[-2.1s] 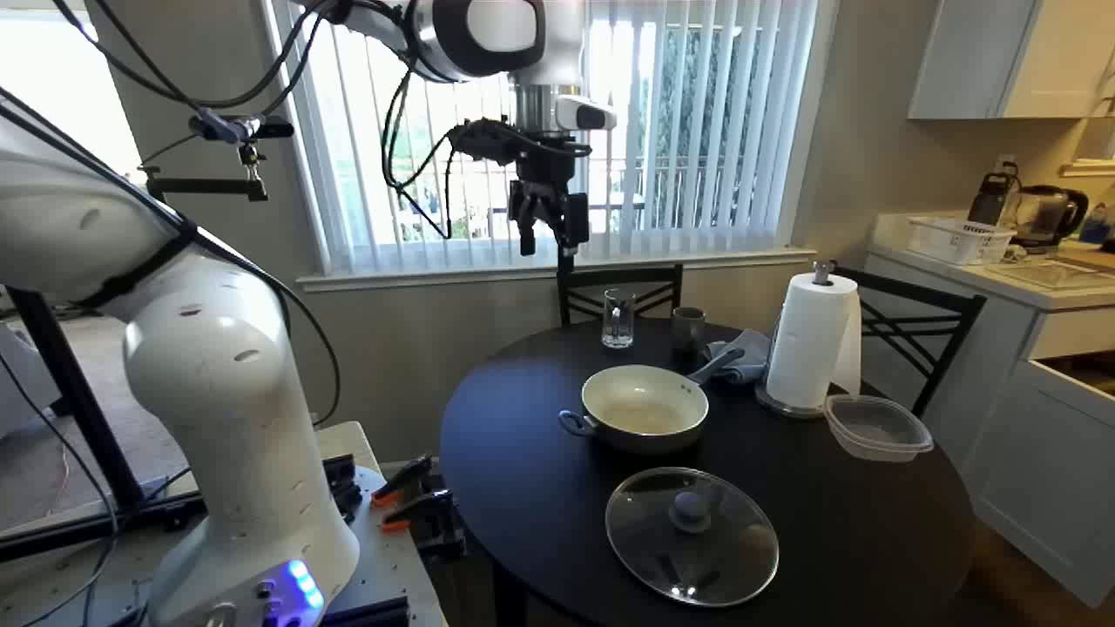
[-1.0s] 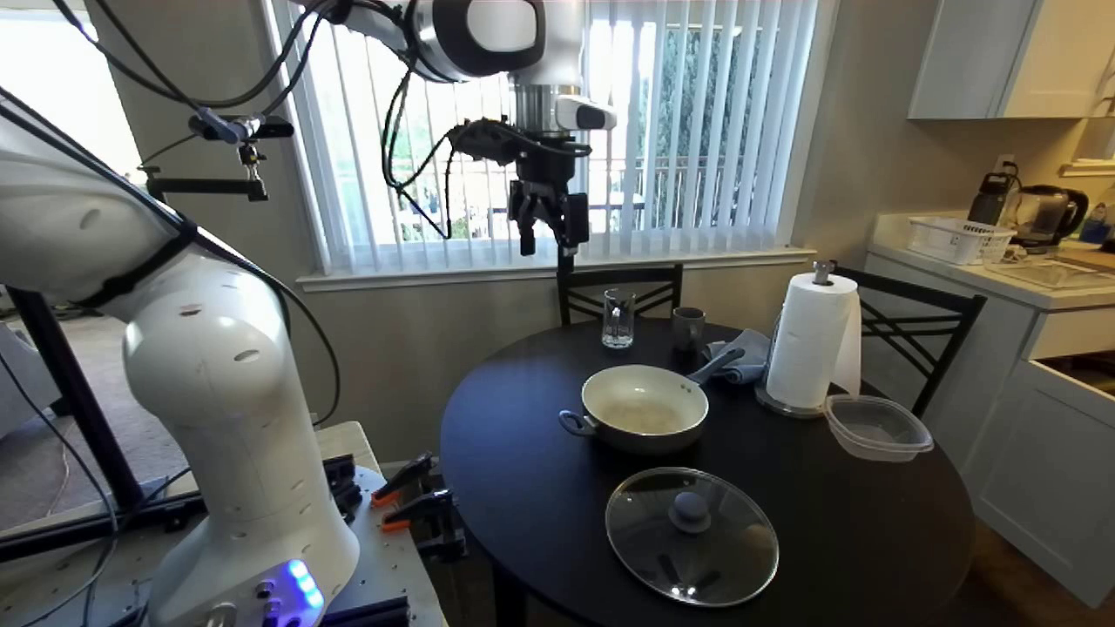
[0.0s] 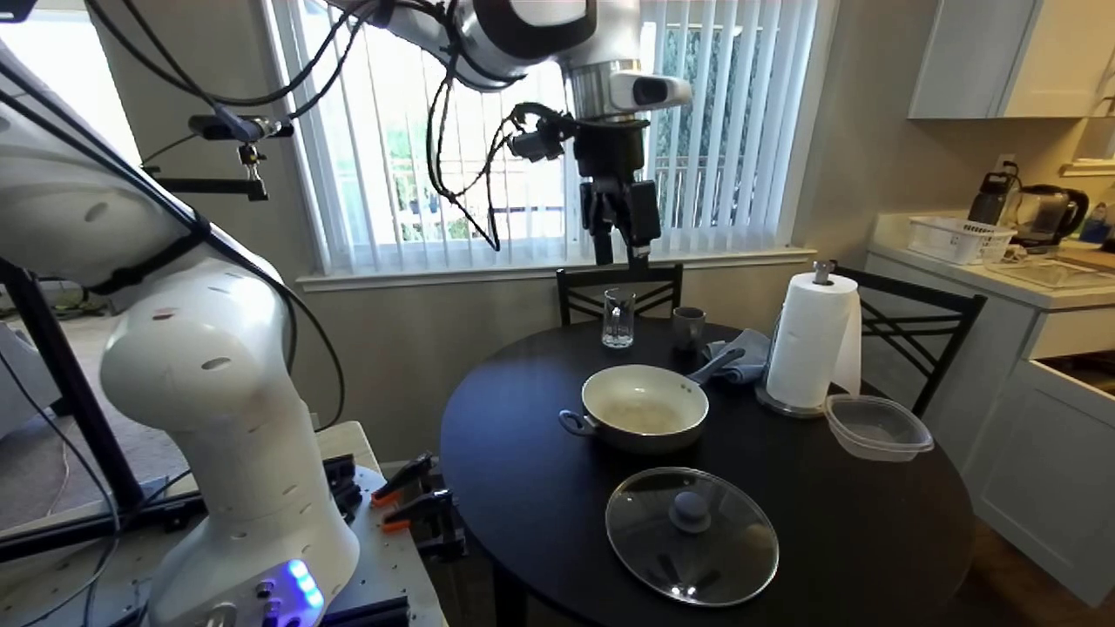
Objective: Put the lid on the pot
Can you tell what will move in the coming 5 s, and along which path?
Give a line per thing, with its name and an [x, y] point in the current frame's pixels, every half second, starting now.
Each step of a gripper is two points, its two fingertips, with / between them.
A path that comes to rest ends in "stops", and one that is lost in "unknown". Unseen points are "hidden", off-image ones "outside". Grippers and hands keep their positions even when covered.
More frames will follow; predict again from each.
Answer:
gripper: [639, 277]/[607, 266] [705, 335]/[669, 318] [716, 359]/[679, 338] [724, 360]/[686, 338] [763, 448]/[726, 408] [772, 513]/[731, 471] [779, 534]/[733, 493] [762, 525]/[717, 489] [719, 521]/[679, 489] stops

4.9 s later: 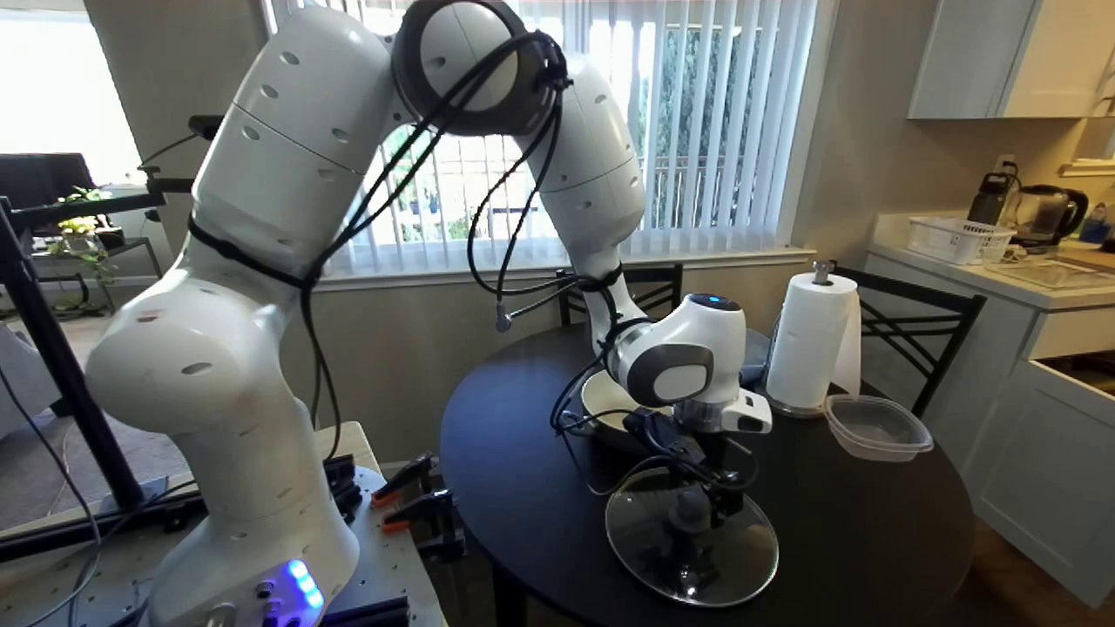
glass pot lid: [692, 535] [692, 535] [692, 535] [692, 535] [692, 535] [692, 535] [692, 534] [694, 533] [694, 528] [686, 501] [679, 474]
gripper: [715, 524]/[676, 489] [721, 533]/[683, 494] [717, 529]/[679, 491] [712, 531]/[675, 493] [708, 529]/[678, 499] [709, 527]/[681, 499] [710, 532]/[672, 493] [706, 527]/[679, 502] [703, 522]/[679, 500] [700, 501]/[675, 480] [697, 452]/[671, 436]

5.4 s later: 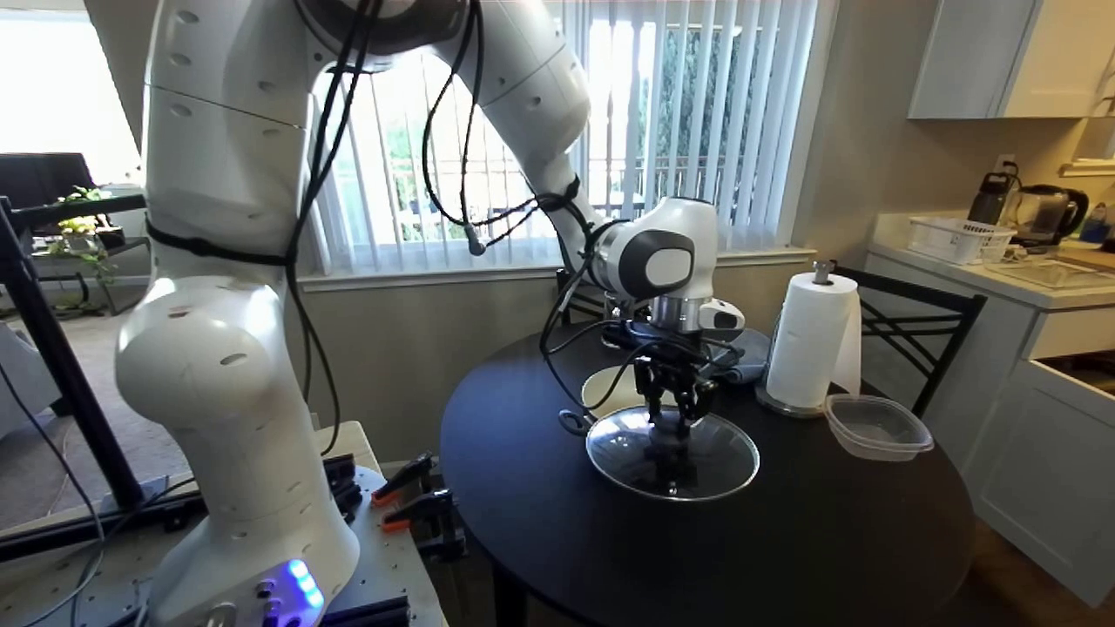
glass pot lid: [672, 453] [674, 433] [672, 415] [655, 404] [645, 395] [648, 393] [645, 389] [636, 395] [639, 394] stops
gripper: [682, 437]/[656, 424] [684, 413]/[656, 404] [684, 402]/[658, 395] [663, 393]/[639, 387] [656, 385]/[632, 381] [664, 378]/[640, 374] [655, 376]/[630, 371] [647, 382]/[623, 377] [651, 381]/[627, 376] [656, 381]/[632, 376] [662, 386]/[637, 380]

